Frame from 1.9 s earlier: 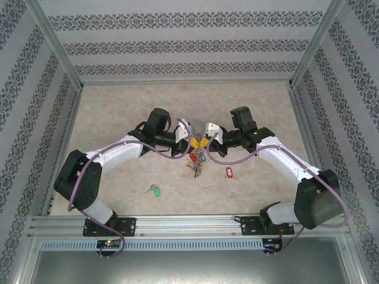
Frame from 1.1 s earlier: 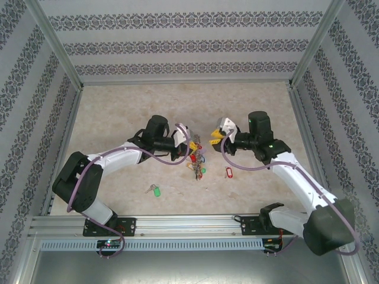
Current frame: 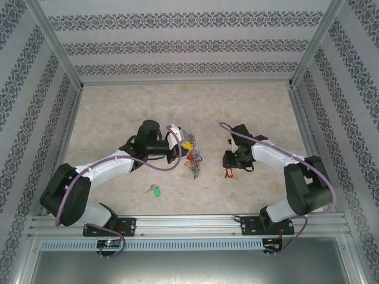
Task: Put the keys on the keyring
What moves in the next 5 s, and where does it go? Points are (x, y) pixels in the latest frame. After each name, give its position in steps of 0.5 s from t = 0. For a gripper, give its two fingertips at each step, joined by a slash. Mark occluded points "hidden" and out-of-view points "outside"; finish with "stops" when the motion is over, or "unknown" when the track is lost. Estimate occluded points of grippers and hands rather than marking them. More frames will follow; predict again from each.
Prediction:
key with red tag: (229, 172) (229, 172) (229, 173) (229, 173) (229, 173) (229, 173) (229, 173) (222, 170) (211, 164) (206, 162) (202, 161)
robot's right gripper: (226, 165)/(233, 166) (223, 163)/(229, 163) (224, 166)/(229, 166) (224, 167)/(229, 167) (227, 167)/(229, 167) (227, 167)/(229, 167) (228, 167)/(229, 167) (224, 160)/(224, 160) (211, 156)/(212, 156) (206, 156)/(207, 156) (200, 152)/(200, 152)

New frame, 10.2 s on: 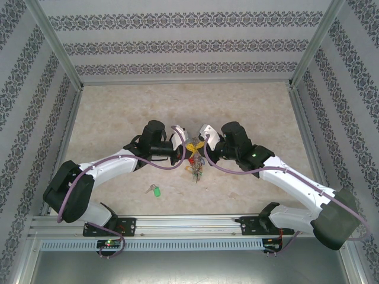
robot's right gripper: (197, 147)/(198, 147) (200, 145)/(200, 145) (201, 145)/(201, 145) (201, 147)/(201, 147) (201, 148)/(201, 148) (200, 149)/(200, 148) (200, 149)/(200, 149) (204, 150)/(205, 150) stops

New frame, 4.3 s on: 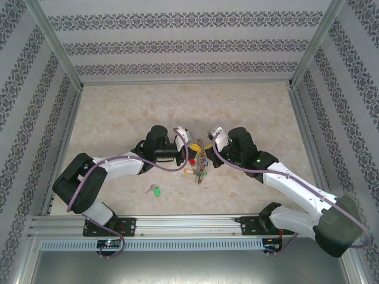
robot's left gripper: (201, 150)/(201, 150) (201, 152)/(201, 152) (202, 154)/(202, 154) (201, 155)/(201, 155) (200, 155)/(200, 155) (200, 155)/(201, 157) stops

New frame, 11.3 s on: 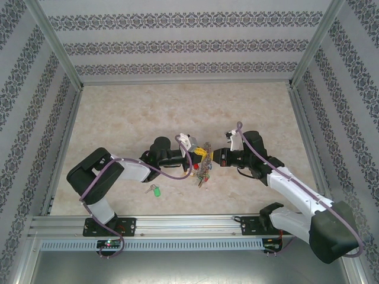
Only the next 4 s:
large keyring with keys: (205, 165) (206, 164) (206, 162) (207, 161) (207, 160) (207, 159) (206, 157) (207, 161) (206, 161)
robot's right gripper: (211, 155)/(211, 155) (211, 155)/(211, 155) (209, 155)/(209, 155) (216, 151)/(218, 151) (212, 152)/(213, 151) (209, 151)/(209, 151) (208, 150)/(209, 148) (215, 148)/(217, 144) (209, 151)/(211, 146)

